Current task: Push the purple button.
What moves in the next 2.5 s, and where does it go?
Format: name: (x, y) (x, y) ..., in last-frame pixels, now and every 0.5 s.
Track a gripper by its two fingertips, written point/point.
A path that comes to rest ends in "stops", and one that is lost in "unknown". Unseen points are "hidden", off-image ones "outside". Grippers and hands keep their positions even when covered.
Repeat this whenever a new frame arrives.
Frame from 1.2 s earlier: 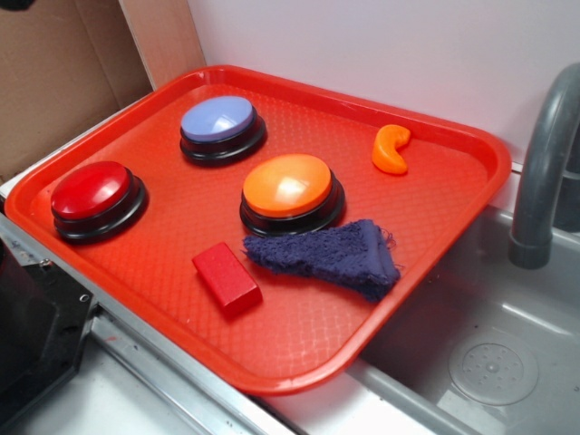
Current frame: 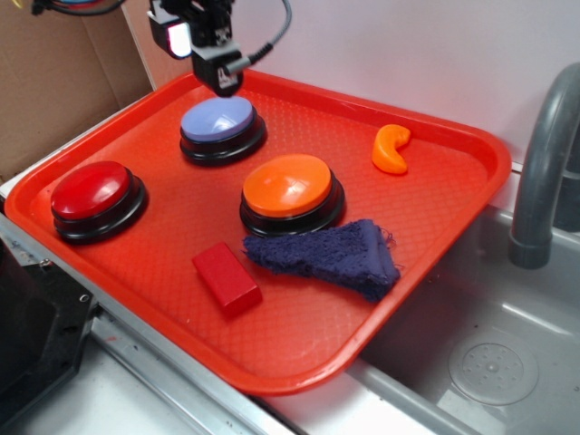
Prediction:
robot's right gripper: (196, 57)/(233, 87) (197, 77)/(234, 111) (195, 107)/(229, 134) (194, 107)/(228, 132) (168, 88)/(206, 110) (147, 46)/(189, 66)

